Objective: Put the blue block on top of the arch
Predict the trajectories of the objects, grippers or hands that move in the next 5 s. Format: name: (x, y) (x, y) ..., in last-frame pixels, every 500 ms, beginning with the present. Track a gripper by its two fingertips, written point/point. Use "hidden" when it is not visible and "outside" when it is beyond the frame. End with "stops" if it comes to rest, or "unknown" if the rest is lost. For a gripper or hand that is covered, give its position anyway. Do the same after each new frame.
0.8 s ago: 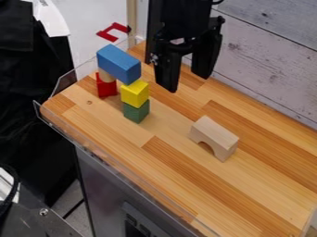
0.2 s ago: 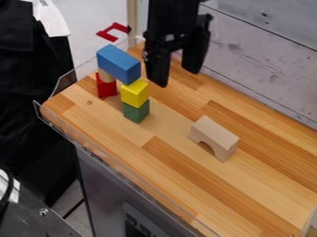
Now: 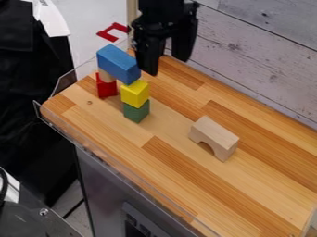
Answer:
blue rectangular block: (119, 64) (119, 64) (119, 64) (119, 64) (120, 63) (128, 40) (166, 61) (211, 95) (219, 107) (218, 113) (216, 118)
black robot gripper: (148, 72)/(180, 58) (128, 64)/(160, 52) (116, 66)/(146, 53) (107, 70)/(134, 57) (109, 72)/(130, 61) (116, 51)/(136, 39) (152, 71)/(173, 59) (195, 105)/(217, 93) (203, 118)/(225, 105) (203, 125)/(224, 112) (203, 131)/(223, 118)

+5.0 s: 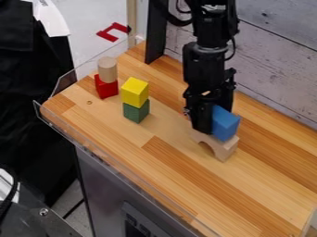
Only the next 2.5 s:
black robot gripper: (203, 131)/(223, 118) (205, 132)/(225, 119) (202, 140)/(226, 124) (195, 134)/(225, 117) (181, 109)/(210, 92) (167, 85)/(195, 66)

